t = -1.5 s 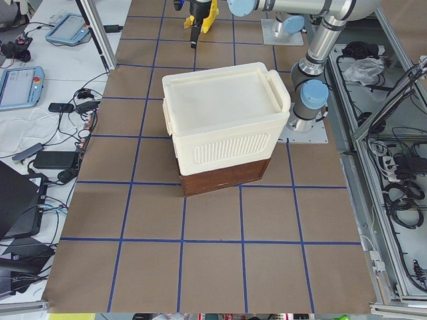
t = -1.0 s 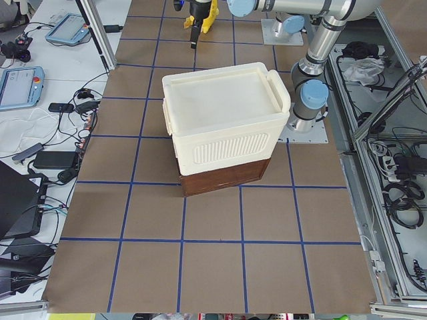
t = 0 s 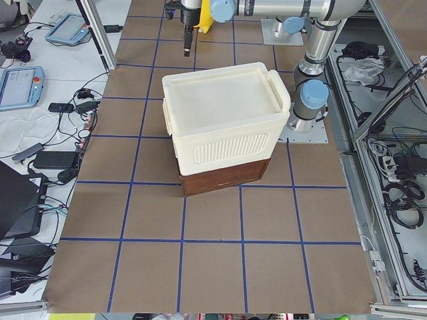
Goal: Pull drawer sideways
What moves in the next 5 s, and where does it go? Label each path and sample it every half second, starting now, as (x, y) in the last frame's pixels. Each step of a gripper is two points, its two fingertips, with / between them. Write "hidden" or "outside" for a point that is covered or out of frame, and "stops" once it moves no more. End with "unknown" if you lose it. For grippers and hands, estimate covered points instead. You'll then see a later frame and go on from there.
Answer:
black robot gripper: (186, 57)/(188, 53) (190, 69)/(194, 65) (194, 80)/(199, 78) (198, 92)/(205, 90) (197, 101)/(204, 99) (195, 106)/(203, 104) (194, 109)/(202, 107) stops

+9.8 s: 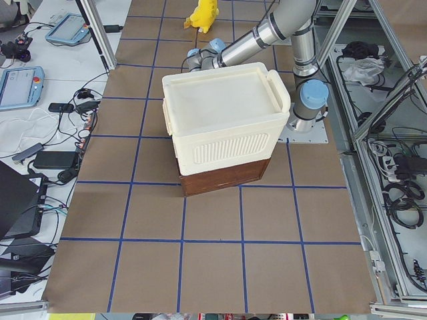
black robot gripper: (197, 113)/(202, 111) (196, 110)/(202, 109) (195, 108)/(201, 107) (194, 106)/(201, 105) (193, 103)/(200, 101) (191, 100)/(199, 98) (191, 97)/(199, 95) (190, 96)/(198, 94) (190, 94)/(198, 92) (189, 84)/(197, 82) (188, 71)/(195, 68)

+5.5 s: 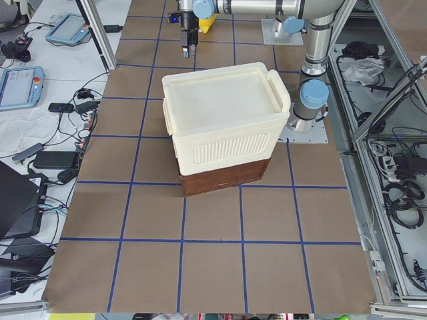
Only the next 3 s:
black robot gripper: (186, 57)/(193, 55) (189, 52)/(193, 49) (192, 48)/(193, 45) (193, 47)/(194, 44) (193, 46)/(194, 43) (195, 47)/(195, 44) (196, 49)/(196, 45)

